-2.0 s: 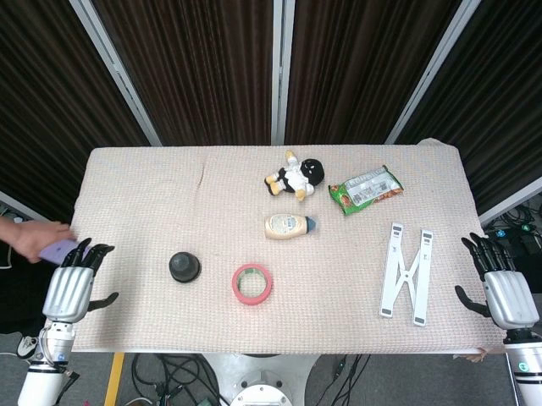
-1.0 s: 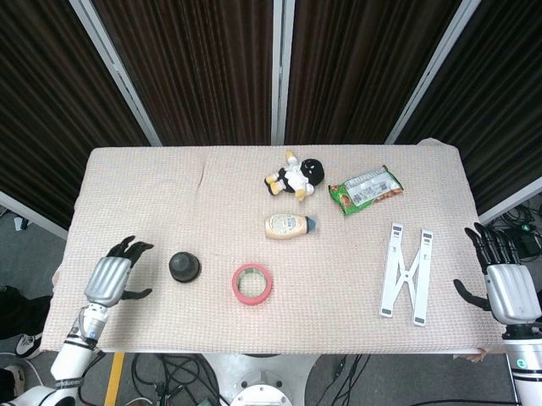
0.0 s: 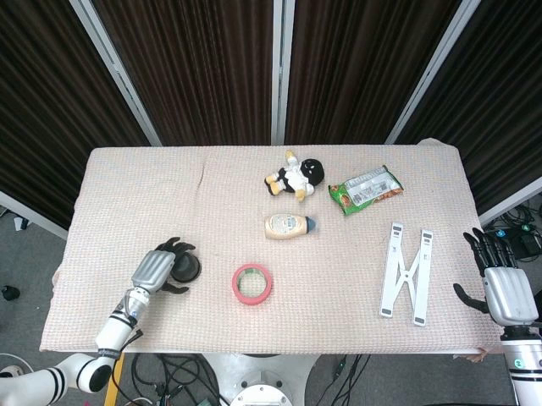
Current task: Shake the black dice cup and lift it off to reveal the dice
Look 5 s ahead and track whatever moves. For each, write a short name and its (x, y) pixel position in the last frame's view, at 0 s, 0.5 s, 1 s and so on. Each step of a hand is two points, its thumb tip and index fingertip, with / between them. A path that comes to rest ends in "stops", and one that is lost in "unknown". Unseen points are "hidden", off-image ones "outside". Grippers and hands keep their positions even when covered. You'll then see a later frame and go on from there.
black dice cup: (184, 266) (184, 266) (184, 266) (187, 263) (185, 254) (183, 212) (190, 236) (180, 217) (205, 236) (180, 200) (234, 249)
black round dice tray with white dice: (185, 268) (185, 268) (185, 268) (189, 265) (187, 255) (186, 214) (191, 238) (182, 219) (207, 237) (181, 202) (235, 250)
left robot hand: (188, 288)/(195, 247) (186, 286)/(193, 245) (185, 285)/(191, 244) (190, 281)/(192, 246) (188, 272)/(190, 239) (188, 232)/(189, 195) (191, 255)/(194, 219) (185, 237)/(184, 201) (207, 256)/(210, 218) (182, 219)/(182, 184) (233, 269)/(240, 229)
right robot hand: (455, 284)/(464, 233) (455, 284)/(466, 233) (456, 284)/(466, 233) (457, 285)/(467, 234) (458, 286)/(468, 234) (460, 286)/(471, 235) (461, 287)/(472, 237) (458, 289)/(468, 239) stops

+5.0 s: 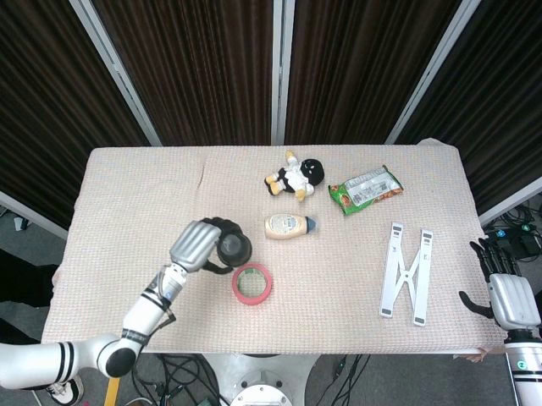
black dice cup: (234, 249) (177, 197) (225, 244) (195, 209) (180, 206) (229, 261) (168, 205) (188, 235) (183, 239) stops
black round dice tray with white dice: (235, 250) (179, 199) (227, 246) (196, 211) (183, 207) (231, 262) (170, 206) (189, 237) (185, 241) stops
left robot hand: (233, 269)/(240, 229) (180, 216)/(180, 180) (224, 263)/(232, 226) (196, 228)/(198, 191) (185, 224)/(185, 189) (228, 281)/(238, 242) (172, 222)/(171, 188) (190, 252)/(192, 219) (187, 256)/(187, 218) (189, 257)/(189, 212) (184, 255)/(190, 210)
right robot hand: (460, 292)/(470, 242) (460, 292)/(470, 242) (460, 293)/(470, 244) (459, 292)/(469, 243) (459, 293)/(469, 244) (460, 293)/(471, 244) (458, 292)/(468, 243) (454, 289)/(464, 239) stops

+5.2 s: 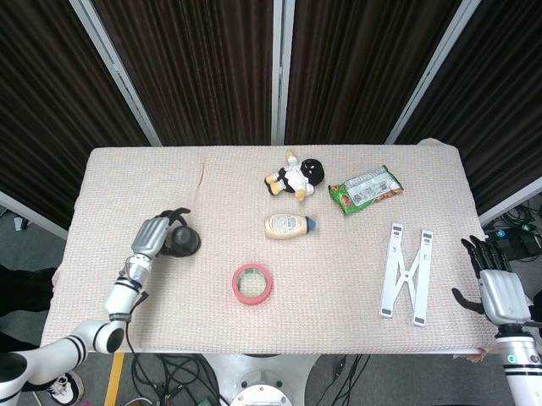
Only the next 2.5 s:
black dice cup: (185, 240) (174, 226) (160, 222) stops
left robot hand: (180, 253)/(191, 211) (171, 240)/(180, 198) (158, 235)/(164, 189) (153, 238)/(156, 189) (124, 262)/(120, 214) (97, 292)/(88, 243)
right robot hand: (453, 288)/(462, 239) (453, 288)/(461, 239) (452, 289)/(460, 240) (454, 291)/(463, 240) (453, 303)/(459, 252) (451, 312)/(455, 261)

